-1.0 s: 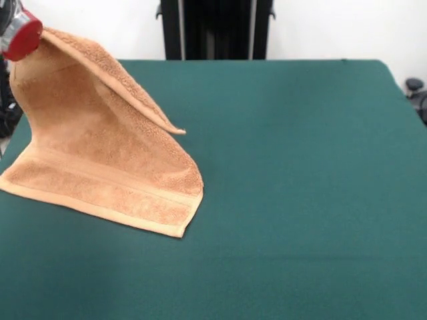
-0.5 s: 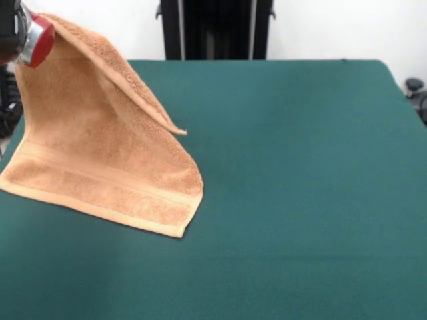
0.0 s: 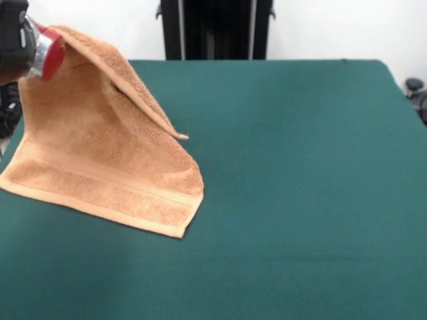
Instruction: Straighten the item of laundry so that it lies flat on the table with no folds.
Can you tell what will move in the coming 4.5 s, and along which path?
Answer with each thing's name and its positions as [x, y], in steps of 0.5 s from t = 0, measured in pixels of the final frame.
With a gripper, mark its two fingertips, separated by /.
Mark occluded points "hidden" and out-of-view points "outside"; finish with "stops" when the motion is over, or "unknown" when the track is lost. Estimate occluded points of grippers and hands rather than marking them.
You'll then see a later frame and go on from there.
orange towel: [105, 136] [116, 141] [121, 141] [123, 141] [124, 141] [124, 144] [123, 142] [124, 138] [129, 138] [125, 131]
gripper: [55, 43]/[55, 43] [88, 54]/[88, 54] [104, 57]/[104, 57] [109, 51]/[109, 51] [109, 54]/[109, 54] [104, 72]/[104, 72] [101, 73]/[101, 73] [105, 60]/[105, 60] [129, 59]/[129, 59] [121, 56]/[121, 56]

